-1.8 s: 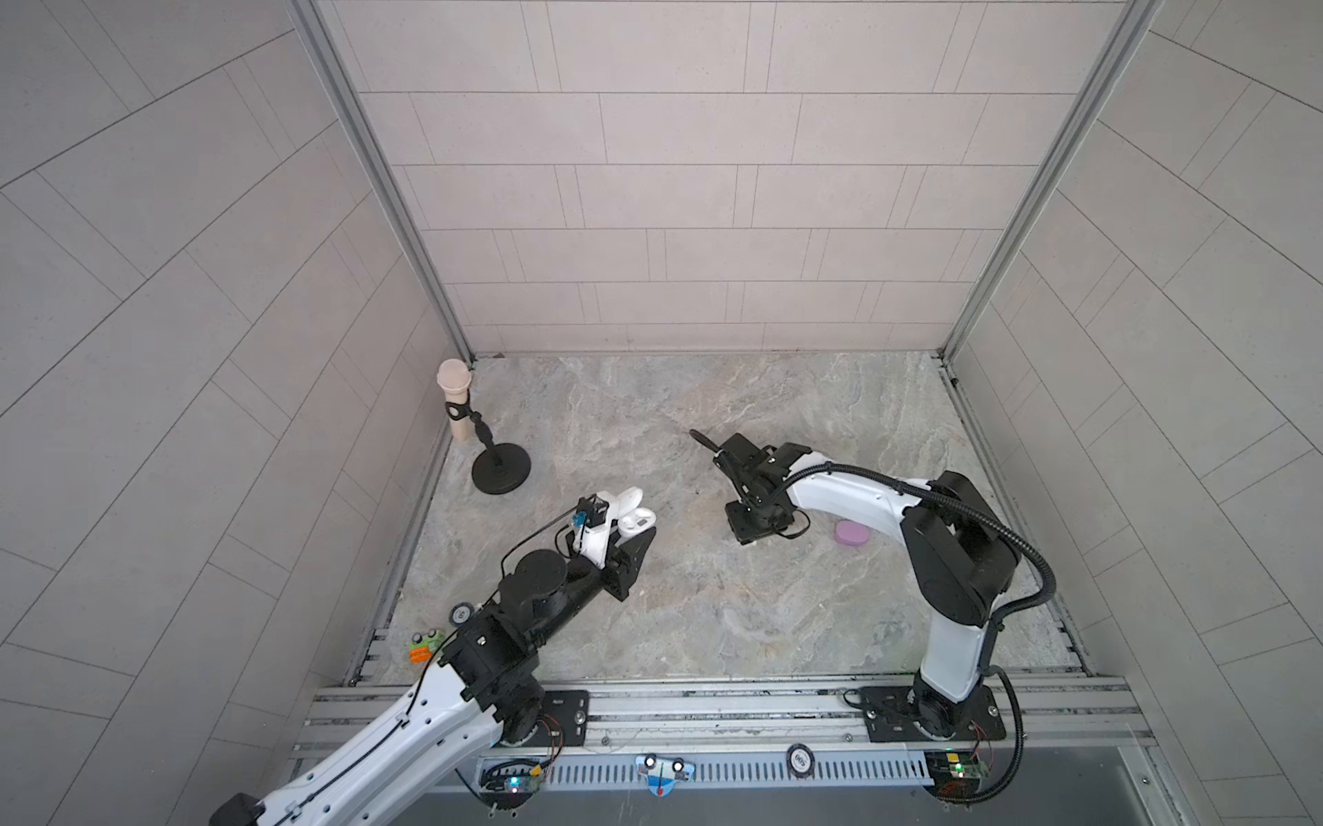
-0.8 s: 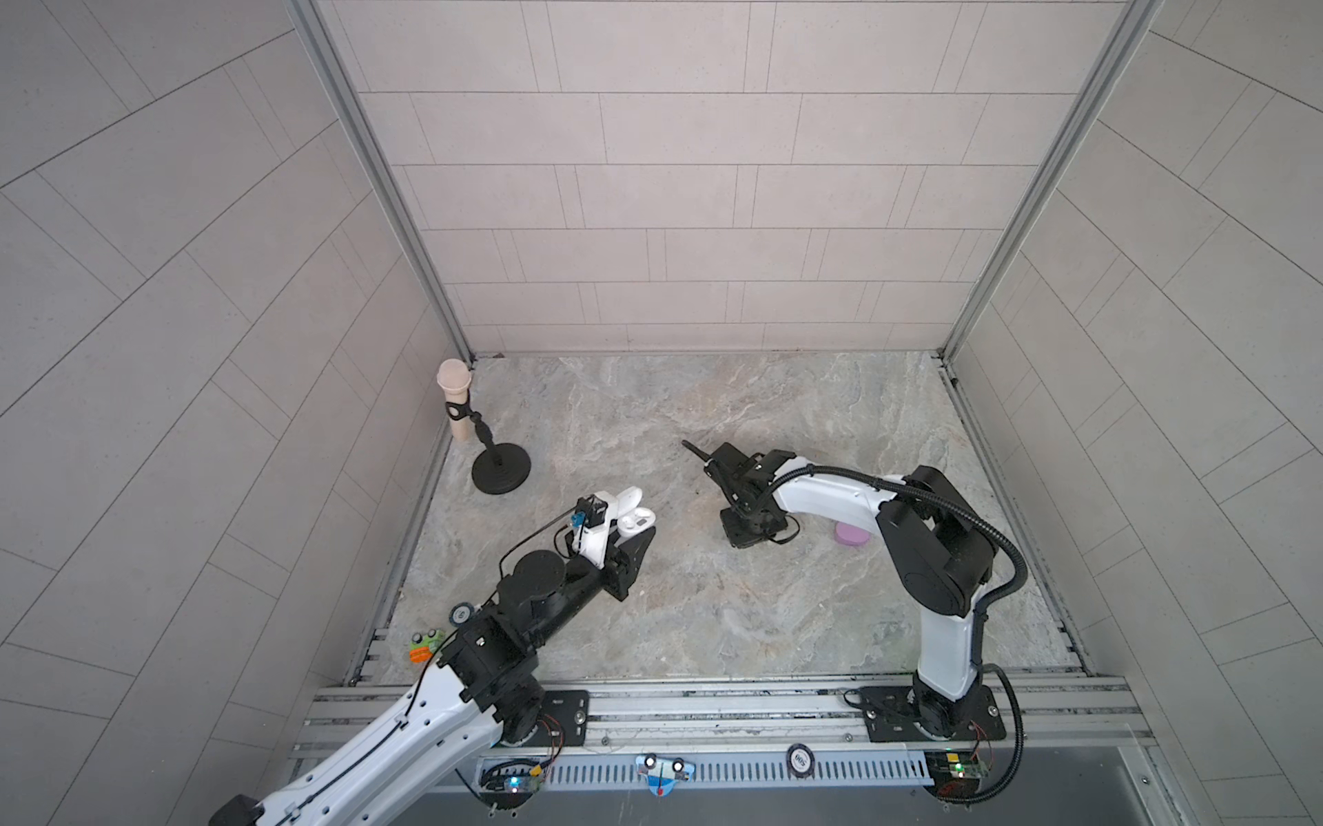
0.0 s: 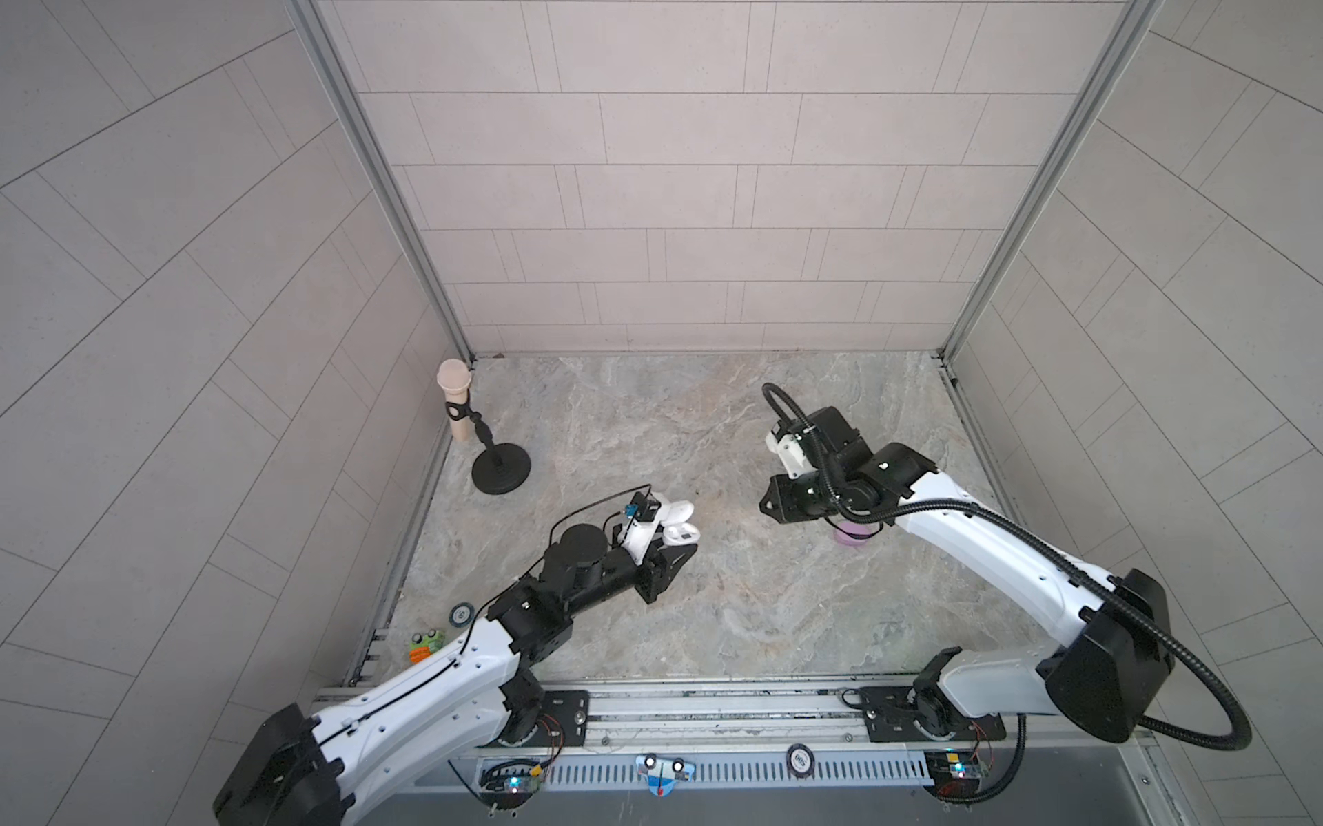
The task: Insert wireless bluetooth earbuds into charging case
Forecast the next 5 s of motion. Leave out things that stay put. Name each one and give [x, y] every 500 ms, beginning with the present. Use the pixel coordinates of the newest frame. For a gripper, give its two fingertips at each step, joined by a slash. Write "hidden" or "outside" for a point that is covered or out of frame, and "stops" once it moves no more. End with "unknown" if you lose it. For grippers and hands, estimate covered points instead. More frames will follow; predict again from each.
white charging case: [678, 522] [736, 525] [751, 517] [758, 513] [759, 512] [757, 512] [749, 510] [728, 499] [670, 460] [647, 436] [625, 412]
left gripper: [674, 527]/[697, 545] [736, 527]/[748, 549] [751, 521]/[763, 545] [758, 518]/[770, 543] [759, 518]/[771, 543] [759, 518]/[771, 541] [750, 515]/[764, 539] [728, 503]/[744, 527] [667, 464]/[690, 482] [645, 441]/[669, 457] [623, 417]/[648, 431]
right gripper: [759, 508]/[759, 504] [767, 504]/[767, 500] [765, 510]/[765, 506] [762, 516]/[762, 512] [759, 520]/[759, 516] [754, 522]/[754, 518] [757, 520]/[757, 514] [749, 534]/[749, 526] [698, 596]/[695, 587] [674, 592]/[667, 582] [650, 588]/[639, 576]

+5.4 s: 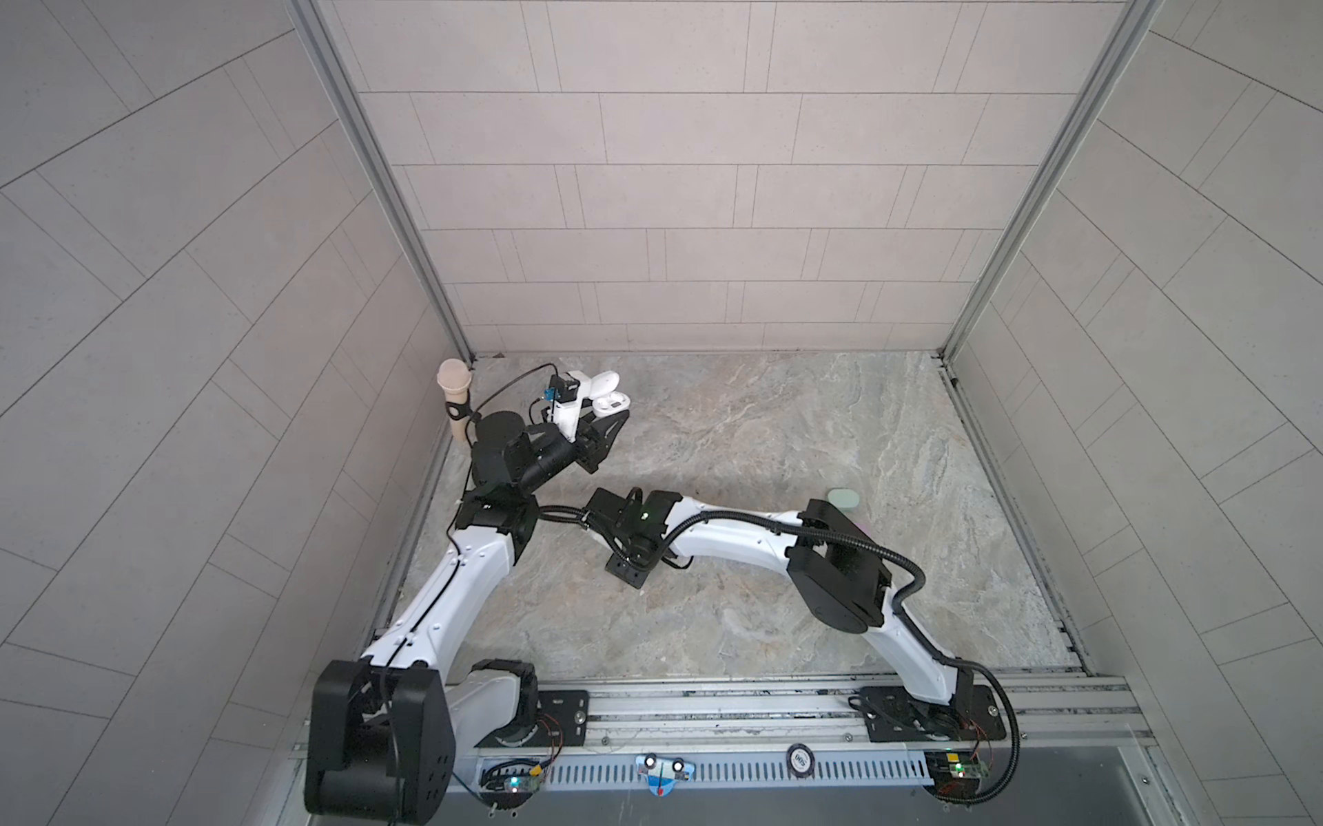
white charging case: [608, 392] [606, 392] [598, 387] [583, 383] [574, 380] [575, 378] [575, 378] [584, 381] [624, 399] [687, 442] [706, 458]
left gripper: [606, 399]/[631, 411] [606, 399]/[628, 411] [596, 394]/[620, 406] [581, 389]/[607, 400] [572, 386]/[599, 396] [574, 385]/[599, 395] [575, 384]/[599, 394] [582, 387]/[607, 399] [623, 403]/[645, 419] [685, 448]/[704, 466] [704, 464]/[722, 484]
right gripper: [631, 584]/[616, 572] [629, 574]/[615, 562] [630, 559]/[617, 545] [616, 560]/[605, 546] [604, 566]/[594, 555] [604, 573]/[597, 566] [604, 574]/[599, 570] [618, 579]/[613, 575] [677, 556]/[674, 552] [729, 497]/[729, 493] [723, 480]/[723, 476]

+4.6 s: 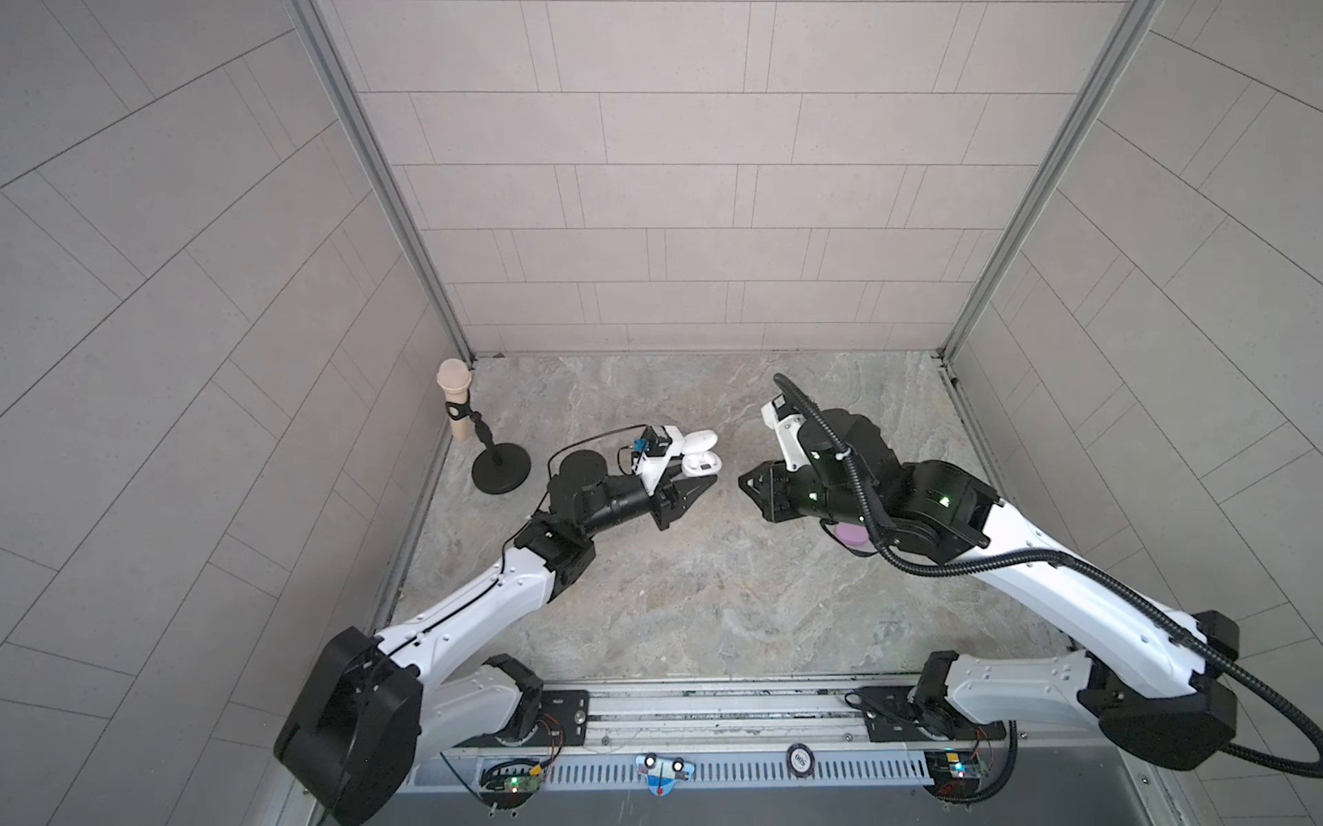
white charging case: [701, 452] [708, 459] [714, 466] [715, 468] [714, 465] [720, 471] [724, 484] [722, 488] hidden hidden hidden
left gripper: [699, 458]/[717, 477] [706, 465]/[723, 486] [712, 472]/[729, 494] [713, 474]/[730, 497] [712, 471]/[730, 493] [719, 476]/[737, 498] [722, 481]/[738, 504] [720, 481]/[737, 504] [718, 480]/[736, 506] [697, 483]/[730, 522] [635, 484]/[683, 512]
right gripper: [738, 483]/[738, 479] [720, 479]/[720, 475] [701, 475]/[701, 471] [699, 477]/[699, 472] [713, 478]/[711, 471] [723, 452]/[721, 443] [719, 474]/[717, 464] [713, 495]/[710, 478] [709, 503]/[706, 482] [739, 511]/[736, 493] [764, 534]/[759, 515]

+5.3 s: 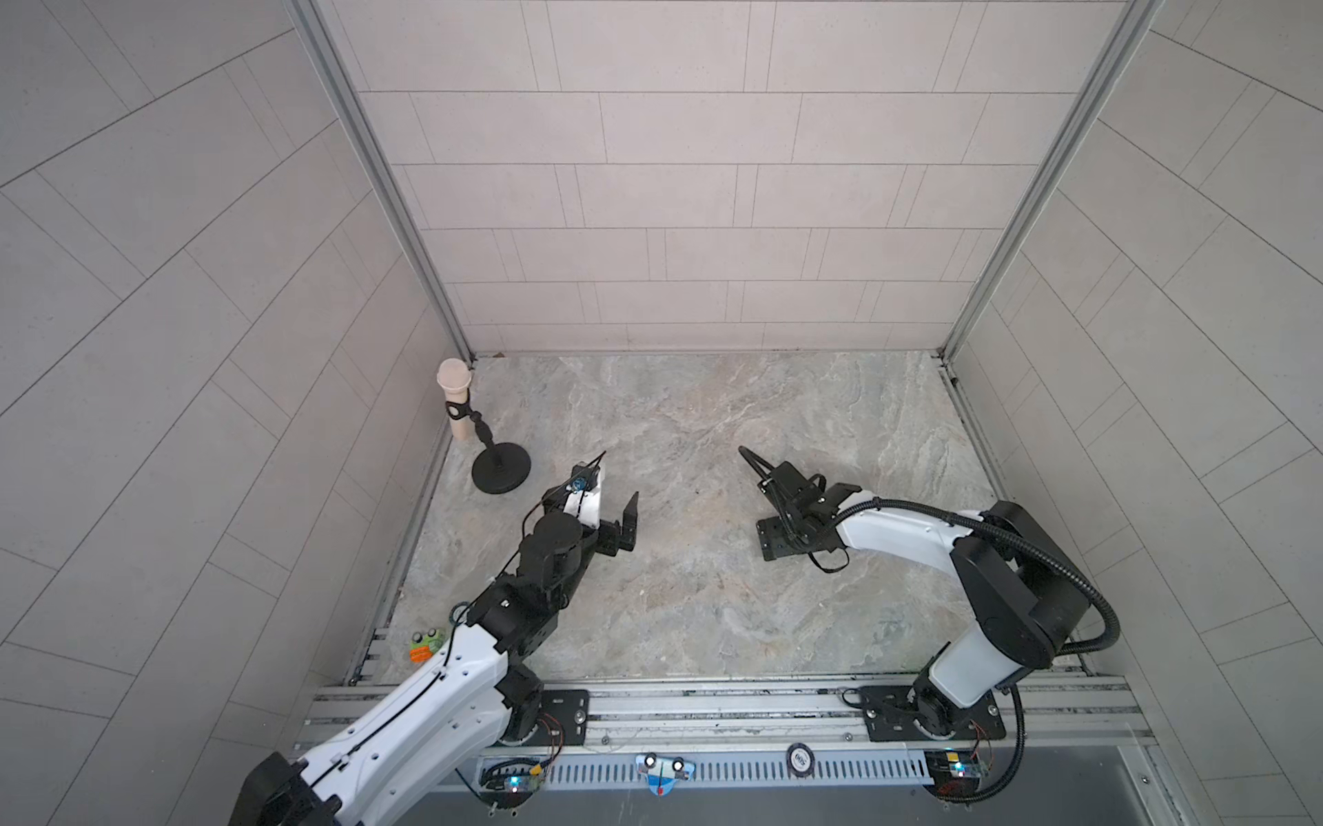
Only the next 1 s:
left gripper: [581, 483]/[637, 491] [557, 480]/[608, 485] [537, 477]/[585, 479]
right gripper: [767, 553]/[761, 533] [818, 528]/[815, 502] [858, 508]/[858, 477]

